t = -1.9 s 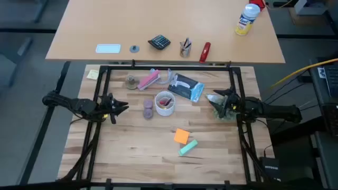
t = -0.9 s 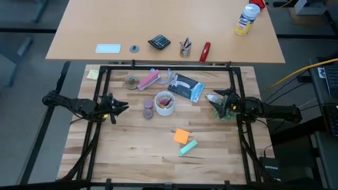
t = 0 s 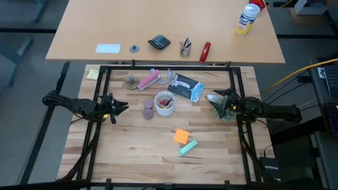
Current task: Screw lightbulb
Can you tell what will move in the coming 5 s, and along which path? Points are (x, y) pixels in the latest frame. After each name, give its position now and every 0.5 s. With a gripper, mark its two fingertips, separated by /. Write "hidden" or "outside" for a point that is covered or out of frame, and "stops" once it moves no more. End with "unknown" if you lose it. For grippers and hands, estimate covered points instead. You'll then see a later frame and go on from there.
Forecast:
robot's left gripper: (128, 104)/(129, 106) (128, 102)/(129, 105) (127, 97)/(127, 99) (126, 86)/(128, 88) (122, 85)/(125, 87) (121, 86)/(127, 88) (124, 85)/(130, 87) (127, 85)/(133, 88) (129, 82)/(135, 85) (131, 78)/(137, 80) (133, 77)/(138, 79)

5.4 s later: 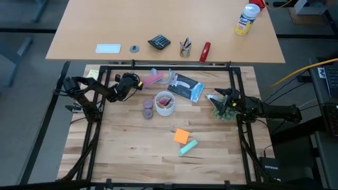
round lamp base with socket: (132, 81) (128, 70) (125, 62) (127, 65) (139, 87) (153, 109) (161, 122) (165, 115) (166, 105) (165, 114) (165, 113)
white coiled cable with switch: (162, 76) (162, 75) (157, 76) (145, 87) (150, 120) (149, 144) (150, 152) (157, 147) (165, 137) stops
pink stapler: (152, 81) (152, 89) (152, 88) (154, 85) stops
white pen cup: (165, 103) (165, 103) (165, 103) (165, 103) (165, 103) (165, 103) (165, 103) (166, 97) (166, 88) stops
robot's left gripper: (132, 74)/(137, 76) (126, 65)/(131, 66) (120, 57)/(125, 58) (124, 58)/(126, 60) (134, 75)/(132, 80) (157, 107)/(156, 112) (164, 117)/(164, 121) (165, 111)/(167, 115) (167, 100)/(170, 104) (168, 109)/(169, 115) (168, 110)/(169, 115)

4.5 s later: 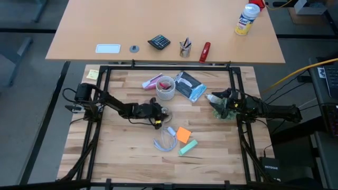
robot's left gripper: (168, 109)/(169, 115) (168, 110)/(169, 115) (175, 110)/(176, 117) (174, 108)/(177, 116) (174, 107)/(177, 116) (170, 105)/(173, 113) (173, 102)/(176, 111) (172, 102)/(175, 111) stops
robot's right gripper: (210, 103)/(212, 93) (212, 100)/(214, 91) (212, 101)/(213, 91) (212, 97)/(215, 89) (212, 91)/(218, 82) (208, 85)/(216, 76) (203, 83)/(211, 74) (205, 89)/(212, 81) (206, 100)/(212, 92) (207, 102)/(213, 94) (210, 101)/(212, 97)

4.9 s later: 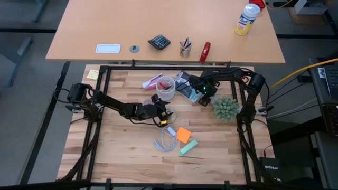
white light bulb: (213, 98) (212, 99) (213, 98) (213, 96) hidden hidden (191, 107) (189, 108) (187, 108) stops
robot's left gripper: (170, 103)/(173, 112) (170, 103)/(173, 112) (170, 103)/(173, 112) (169, 98)/(173, 107) (159, 92)/(163, 102) (155, 93)/(159, 102) (157, 97)/(161, 105) stops
robot's right gripper: (209, 102)/(212, 97) (209, 102)/(212, 97) (210, 102)/(211, 97) (208, 95)/(210, 90) (196, 93)/(197, 88) (192, 105)/(190, 100) (193, 112)/(189, 109) (191, 113)/(186, 111) (187, 114)/(182, 111) stops

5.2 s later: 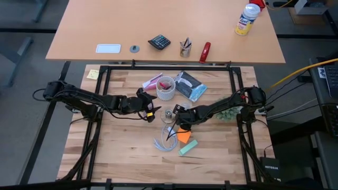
robot's left gripper: (157, 97)/(161, 106) (157, 97)/(161, 106) (157, 97)/(161, 106) (157, 97)/(161, 106) (157, 97)/(161, 106) (157, 97)/(161, 106) (156, 94)/(161, 102) (169, 99)/(173, 104) stops
robot's right gripper: (184, 114)/(179, 111) (183, 114)/(178, 111) (183, 114)/(179, 111) (185, 116)/(176, 109) (191, 109)/(183, 103) (206, 110)/(199, 103) (206, 113)/(202, 104) (197, 107)/(195, 96) (188, 101)/(189, 90) (186, 101)/(187, 90) (188, 102)/(190, 91)

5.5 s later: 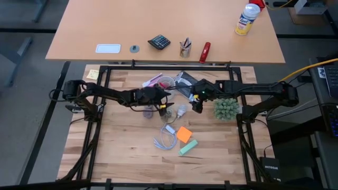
robot's left gripper: (171, 94)/(174, 103) (168, 93)/(171, 101) (160, 98)/(163, 106) (159, 99)/(162, 107) (160, 99)/(161, 107) (160, 98)/(161, 107) (160, 99)/(161, 107) (160, 99)/(161, 107) (160, 98)/(161, 107) (159, 95)/(161, 104) (152, 88)/(154, 97)
robot's right gripper: (190, 102)/(193, 93) (188, 100)/(195, 94) (183, 109)/(191, 104) (177, 113)/(186, 113) (175, 112)/(184, 115) (176, 112)/(184, 114) (177, 107)/(185, 110) (178, 108)/(185, 109) (177, 107)/(184, 107) (172, 103)/(179, 103) (168, 101)/(175, 99)

